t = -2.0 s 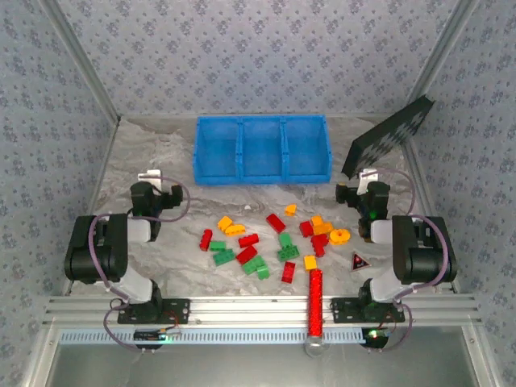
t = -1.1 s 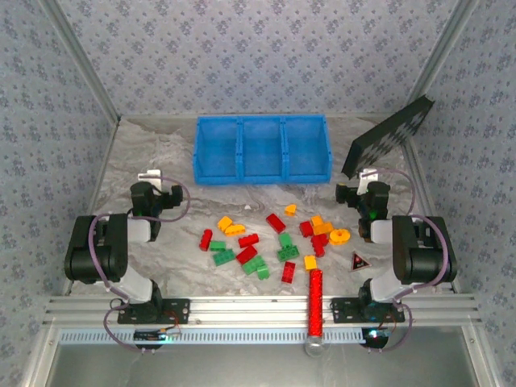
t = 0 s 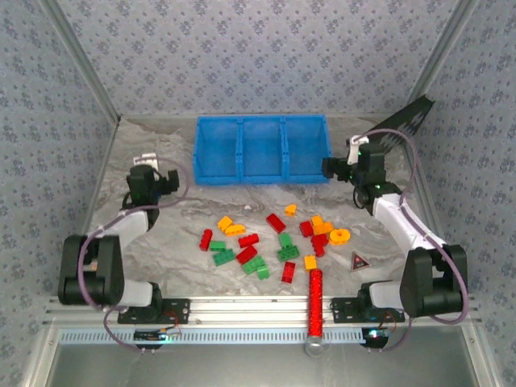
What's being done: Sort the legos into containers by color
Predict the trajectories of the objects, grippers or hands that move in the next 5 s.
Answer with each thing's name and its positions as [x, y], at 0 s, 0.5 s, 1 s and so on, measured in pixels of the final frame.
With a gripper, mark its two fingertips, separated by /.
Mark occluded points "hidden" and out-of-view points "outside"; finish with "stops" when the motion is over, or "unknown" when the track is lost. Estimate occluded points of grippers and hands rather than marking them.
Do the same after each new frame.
small yellow lego brick: [290, 210] [290, 210] [290, 210] [290, 211] hidden hidden hidden [306, 169] stops
robot's left gripper: [142, 176]/[170, 172] [152, 135]/[185, 135] [171, 153]/[203, 159] [168, 161]/[200, 166] [193, 198]/[224, 198] [233, 222]/[262, 217] [253, 227]/[278, 219] [267, 228]/[289, 219] [271, 230]/[289, 223] [273, 228]/[280, 226] [264, 218]/[271, 216]
robot's right gripper: [328, 161]/[356, 160] [293, 195]/[318, 201] [279, 205]/[298, 209] [286, 209]/[294, 210] [302, 175]/[311, 174] [304, 157]/[312, 156] [302, 164]/[310, 163] [298, 164]/[312, 162] [302, 151]/[316, 150] [314, 182]/[331, 181] [325, 223]/[347, 226]

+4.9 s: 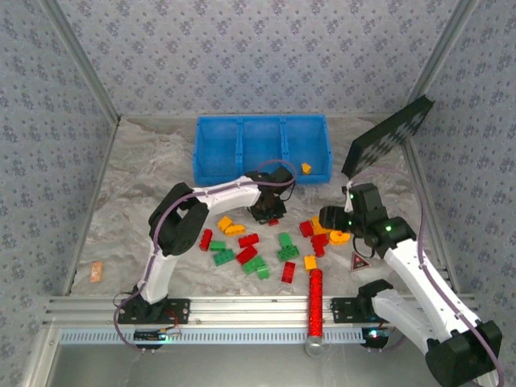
red lego brick: [272, 218] hidden hidden hidden hidden hidden [265, 160] stops
round yellow lego piece: [339, 236] hidden hidden [339, 237] [338, 236] [338, 236] [335, 234] [336, 221] [339, 203] [324, 164] [307, 147]
robot's left gripper: [268, 220]/[275, 218] [257, 197]/[264, 196] [258, 151]/[265, 151] [260, 157]/[267, 157] [261, 161]/[268, 161] [260, 164]/[269, 164] [257, 163]/[270, 163] [248, 136]/[264, 135] [207, 175]/[224, 175] [197, 219]/[214, 215] [198, 247]/[213, 238]
robot's right gripper: [324, 215]/[345, 217] [333, 236]/[353, 249] [334, 238]/[352, 256] [336, 231]/[351, 251] [338, 228]/[350, 249] [337, 225]/[347, 245] [337, 226]/[344, 240] [336, 224]/[341, 233] [342, 201]/[349, 207] [327, 154]/[337, 156] [302, 138]/[312, 137]

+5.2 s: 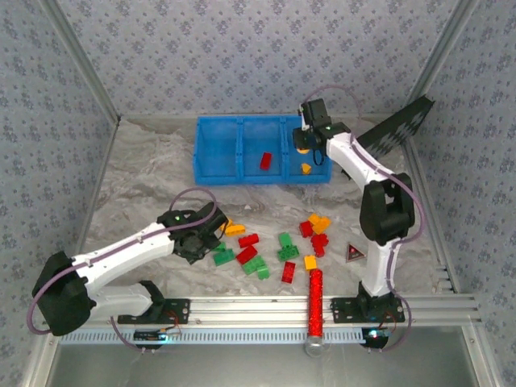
small green lego brick: [218, 245] [218, 246] [218, 246] [218, 247] hidden hidden hidden hidden hidden hidden [223, 171]
robot's left gripper: [197, 253]/[211, 244] [199, 253]/[211, 241] [204, 252]/[216, 240] [207, 252]/[218, 241] [211, 251]/[220, 242] [214, 248]/[219, 244] [212, 218]/[217, 214] [207, 170]/[212, 166] [212, 166]/[216, 163] [216, 171]/[220, 168] [215, 171]/[224, 165]
robot's right gripper: [299, 139]/[308, 138] [297, 147]/[307, 146] [296, 147]/[309, 145] [297, 147]/[311, 144] [300, 140]/[316, 137] [306, 146]/[323, 142] [312, 168]/[334, 166] [310, 208]/[332, 208] [309, 232]/[330, 233] [312, 248]/[330, 249] [312, 248]/[324, 248]

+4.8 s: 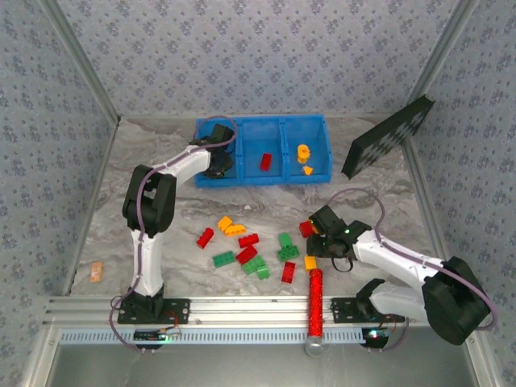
robot's left gripper: [215, 172]/[222, 167] [213, 165]/[224, 158] [203, 153]/[217, 147] [183, 188]/[199, 184] [184, 225]/[201, 222] [200, 235]/[213, 234] [206, 234]/[217, 234] [207, 230]/[221, 230] [203, 225]/[218, 226] [205, 228]/[219, 231] [214, 230]/[219, 232]
robot's right gripper: [312, 248]/[327, 249] [313, 248]/[322, 249] [298, 212]/[307, 212] [281, 181]/[288, 180] [270, 183]/[286, 180] [278, 192]/[299, 188] [289, 204]/[311, 201] [293, 209]/[315, 207] [293, 208]/[314, 206] [293, 209]/[315, 206] [301, 211]/[322, 210]

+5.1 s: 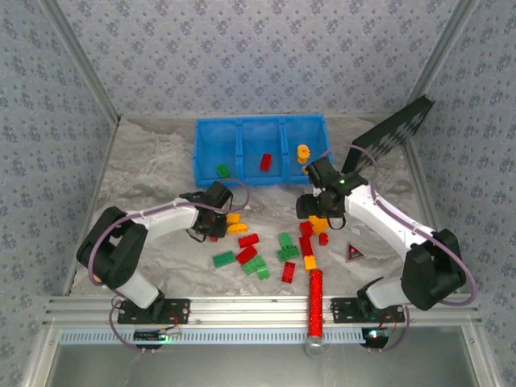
narrow red lego brick: [214, 232] hidden hidden hidden hidden [267, 168] stops
long yellow lego brick: [322, 225] [322, 225] [322, 225] [322, 225] [322, 225] [322, 225] [321, 224] [320, 224] [319, 227] [320, 223] [319, 192]
small yellow lego brick: [314, 219] [314, 219] [314, 219] [314, 219] [314, 219] [314, 219] [312, 218] [307, 214] [292, 212] [281, 211] [281, 211]
robot's left gripper: [214, 231]/[220, 232] [221, 209]/[227, 210] [253, 152]/[259, 152] [264, 155]/[270, 156] [265, 158]/[271, 159] [262, 159]/[272, 161] [258, 140]/[270, 142] [245, 142]/[259, 144] [233, 143]/[247, 144] [232, 145]/[246, 146] [220, 160]/[234, 161]
robot's right gripper: [303, 212]/[325, 212] [322, 217]/[342, 223] [322, 215]/[341, 224] [323, 219]/[342, 229] [323, 221]/[341, 230] [321, 217]/[339, 227] [321, 219]/[337, 229] [314, 212]/[328, 220] [309, 218]/[325, 223] [316, 228]/[325, 229] [315, 188]/[323, 188]

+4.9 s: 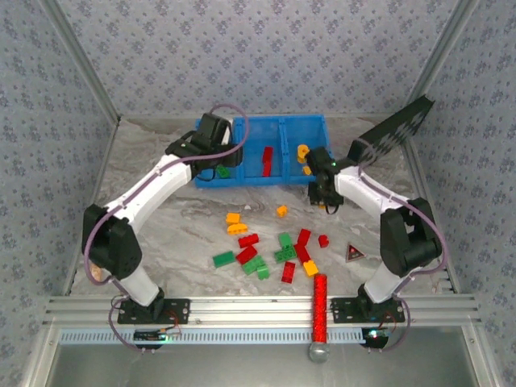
long yellow lego brick: [322, 200] [307, 159] [304, 156] [302, 164] stops
robot's left gripper: [223, 152]/[237, 154] [214, 193]/[228, 195] [218, 222]/[233, 224] [224, 224]/[239, 228] [241, 228]/[253, 237] [247, 231]/[256, 242] [250, 235]/[258, 245] [253, 238]/[256, 241] [258, 183]/[262, 186] [263, 146]/[267, 147] [267, 149]/[271, 150]
robot's right gripper: [318, 202]/[327, 202] [307, 162]/[315, 162] [300, 155]/[310, 155] [300, 160]/[316, 159] [307, 155]/[326, 155] [317, 169]/[337, 168] [320, 170]/[340, 169] [323, 172]/[343, 171] [308, 211]/[330, 208] [292, 233]/[313, 228] [290, 234]/[312, 231]

